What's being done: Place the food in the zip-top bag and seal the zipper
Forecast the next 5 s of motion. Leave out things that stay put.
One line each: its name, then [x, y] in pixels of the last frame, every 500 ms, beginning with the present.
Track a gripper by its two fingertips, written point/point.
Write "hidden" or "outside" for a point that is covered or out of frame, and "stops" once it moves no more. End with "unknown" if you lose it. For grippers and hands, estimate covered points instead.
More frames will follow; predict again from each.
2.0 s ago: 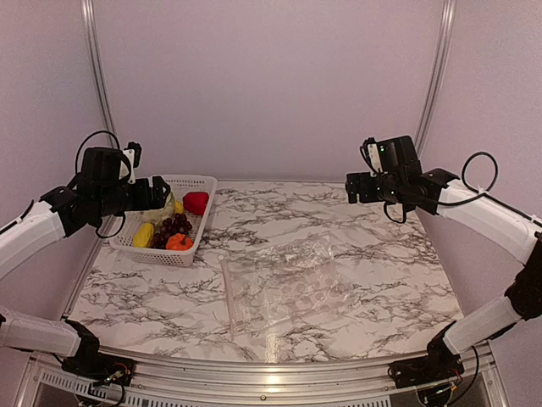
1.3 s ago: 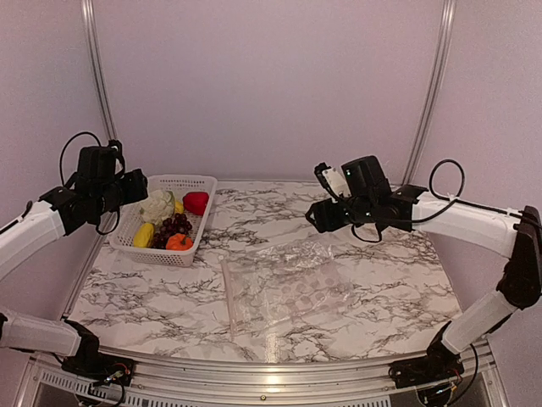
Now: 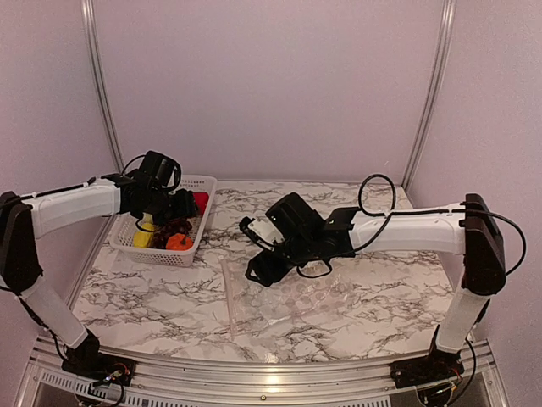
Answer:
clear zip-top bag: [285, 285] [288, 284] [310, 280] [334, 267] [336, 268] [339, 268] [342, 267] [327, 239] [305, 210] [301, 209] [301, 204]
robot's left gripper: [179, 217]/[199, 211] [201, 223]/[222, 221] [185, 261]/[208, 268] [172, 252]/[197, 254] [167, 244]/[192, 244] [167, 243]/[193, 243] [171, 242]/[196, 242] [202, 216]/[229, 214] [241, 207]/[265, 202] [259, 203]/[262, 201] [271, 191]/[271, 191]
robot's right gripper: [247, 275]/[265, 261] [273, 274]/[288, 267] [333, 255]/[346, 251] [283, 240]/[300, 233] [278, 277]/[295, 265] [290, 281]/[304, 272] [304, 274]/[310, 271] [297, 222]/[297, 222] [283, 204]/[283, 204] [280, 202]/[280, 202] [285, 191]/[293, 190]

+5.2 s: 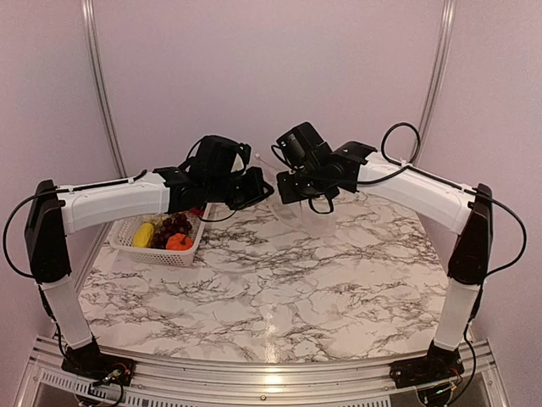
clear zip-top bag: [302, 202] [302, 190] [321, 186] [347, 189] [349, 201] [348, 204] [348, 204] [348, 204] [348, 205] [347, 207] [346, 209]
white plastic basket: [166, 220] [166, 220] [166, 220] [166, 220] [166, 220] [174, 228] [181, 235] [188, 240] stops
small orange pumpkin: [179, 243] [179, 243] [179, 243] [179, 243] hidden hidden hidden [209, 268] stops
white cauliflower: [157, 208] [157, 208] [157, 208] hidden hidden hidden hidden [181, 230] [181, 230] hidden hidden
red bell pepper: [196, 203] [196, 203] [196, 203] [196, 203] [196, 203] [203, 208] [209, 214] [216, 218] stops
bunch of purple grapes: [170, 231] [170, 231] [170, 231] [170, 231] [170, 231] [176, 240] [186, 247] [195, 254] stops
yellow corn cob: [143, 236] [143, 236] [143, 236] [143, 236] [143, 236] [149, 245] [156, 254] [164, 261] stops
robot's left gripper: [272, 191]/[272, 191] [263, 194]/[270, 191] [245, 190]/[266, 183] [174, 213]/[198, 209] [180, 244]/[204, 243] [202, 253]/[224, 254] [226, 274]/[248, 278] [217, 237]/[241, 243] [190, 235]/[216, 236] [190, 255]/[217, 255] [191, 272]/[216, 270]
robot's right gripper: [292, 188]/[293, 187] [318, 167]/[318, 167] [323, 168]/[324, 168] [346, 173]/[346, 173] [341, 185]/[342, 185] [337, 187]/[338, 187] [336, 187]/[337, 187] [336, 187]/[336, 187] [334, 187]/[335, 187] [333, 190]/[333, 190] [333, 195]/[334, 195]

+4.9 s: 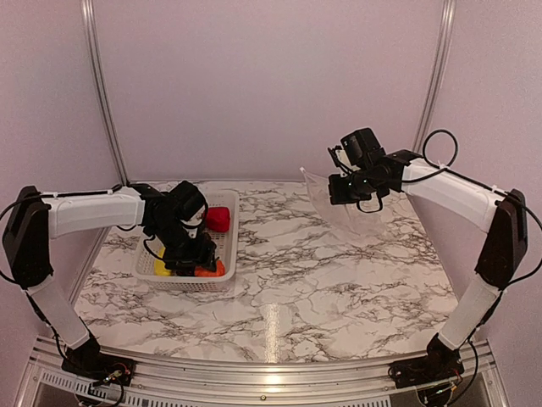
clear zip-top bag: [346, 209] [346, 209] [346, 209] [332, 207] [318, 205] [309, 203] [308, 203] [311, 211] [309, 212] [321, 188] [331, 181]
small orange pumpkin: [209, 268] [211, 268] [215, 264] [221, 228] [227, 192] [244, 171] [268, 182] [274, 190] [285, 210] [334, 225] [349, 223]
robot's left gripper: [189, 271]/[215, 270] [195, 275]/[218, 274] [201, 269]/[216, 268] [197, 255]/[212, 254] [202, 209]/[216, 207] [235, 173]/[244, 166] [260, 197]/[270, 191] [262, 198]/[273, 191] [261, 197]/[286, 187] [236, 163]/[266, 153] [203, 182]/[235, 176]
robot's right gripper: [334, 195]/[334, 195] [333, 195]/[333, 195] [332, 195]/[332, 195] [329, 196]/[330, 196] [307, 192]/[308, 192] [292, 193]/[292, 193] [291, 193]/[291, 193] [291, 191]/[291, 191] [293, 189]/[293, 189] [314, 169]/[314, 169] [340, 155]/[340, 155]

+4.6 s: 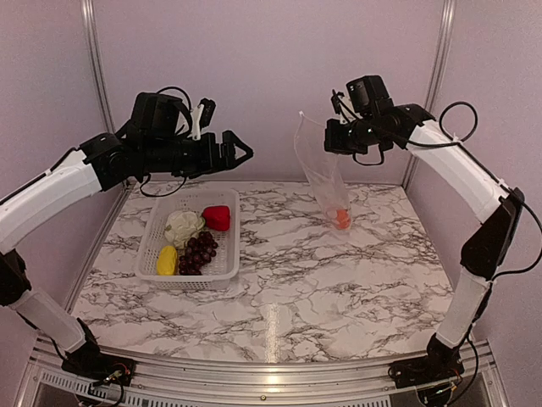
clear zip-top bag: [324, 172] [333, 185] [343, 198] [348, 207] [340, 208] [333, 209] [331, 209] [331, 209] [331, 209] [331, 209] [328, 206]
small orange pumpkin: [340, 219] [353, 225] [367, 231] [375, 236] [369, 236] [363, 236] stops
white cauliflower: [184, 229] [184, 229] [184, 229] [184, 229] [184, 229] [184, 229] [184, 229] [184, 229] [184, 227] [187, 212] [206, 179]
robot's left gripper: [221, 162]/[252, 153] [198, 190]/[230, 185] [185, 210]/[216, 200] [175, 203]/[208, 198] [165, 202]/[192, 205] [180, 220]/[205, 224] [168, 201]/[196, 212] [172, 216]/[197, 225] [173, 220]/[188, 227] [176, 207]/[184, 210] [187, 176]/[195, 176]
robot's right gripper: [326, 145]/[326, 145] [347, 155]/[347, 155] [367, 164]/[367, 164] [333, 192]/[333, 192] [319, 193]/[319, 193] [315, 196]/[315, 196] [314, 197]/[314, 197] [313, 199]/[314, 199] [313, 199]/[313, 199] [313, 199]/[313, 199] [309, 194]/[309, 194]

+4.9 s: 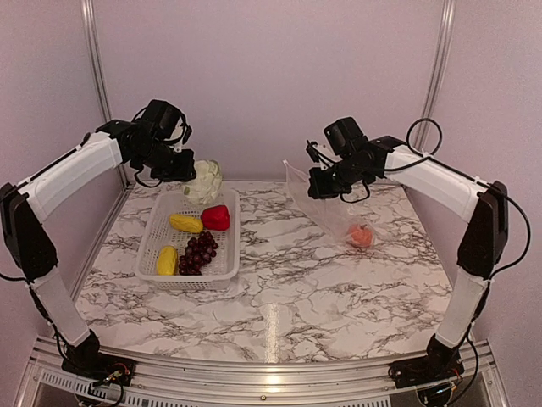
clear zip-top bag: [329, 206] [323, 203] [319, 202] [318, 203] [318, 202] [318, 202] [318, 202] [318, 199] [316, 195] [310, 190] [306, 196]
small orange pumpkin: [360, 236] [353, 234] [349, 233] [348, 233] [347, 233] [343, 231] [340, 230] [340, 228] [337, 219] [327, 218] [320, 217]
white cauliflower: [202, 181] [241, 165] [266, 158] [276, 167] [279, 182] [285, 186] [291, 184] [295, 187] [299, 194] [300, 186] [305, 198]
robot's left gripper: [187, 176]/[195, 176] [223, 162]/[229, 159] [246, 159]/[251, 155] [259, 169]/[262, 166] [260, 189]/[263, 186] [266, 191]/[270, 188] [271, 194]/[275, 192] [283, 183]/[286, 182] [283, 193]/[286, 191] [282, 184]/[287, 180] [277, 162]/[295, 147]
robot's right gripper: [309, 194]/[309, 194] [303, 188]/[303, 188] [297, 188]/[297, 188] [298, 190]/[298, 190] [302, 180]/[302, 180] [299, 170]/[299, 170] [306, 172]/[306, 172] [313, 166]/[313, 166] [307, 167]/[307, 167] [300, 167]/[301, 167] [308, 172]/[308, 172]

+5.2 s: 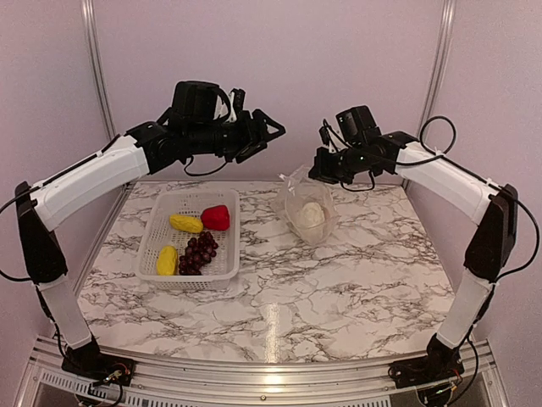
clear zip-top bag: [307, 206] [305, 206] [306, 206] [306, 207] [308, 205] [321, 200] [326, 182] [323, 194] [319, 215] stops
small orange pumpkin: hidden hidden hidden hidden hidden [342, 237] [332, 224] [340, 225] [353, 236] stops
white cauliflower: [309, 218] [308, 218] [308, 218] [308, 219] [309, 218] [321, 220] [318, 204] [322, 207] [332, 219] stops
robot's left gripper: [265, 146]/[283, 132] [252, 209]/[269, 204] [272, 212]/[287, 207] [283, 208]/[283, 208] [285, 199]/[285, 199] [300, 174]/[300, 174] [309, 146]/[310, 146] [279, 199]/[293, 192] [213, 208]/[242, 199] [183, 214]/[214, 200] [182, 217]/[206, 211]
robot's right gripper: [310, 175]/[310, 175] [306, 176]/[306, 176] [305, 177]/[305, 177] [302, 186]/[309, 187] [320, 186]/[321, 186] [336, 156]/[336, 156] [350, 139]/[350, 139] [329, 172]/[329, 172] [306, 198]/[306, 198] stops

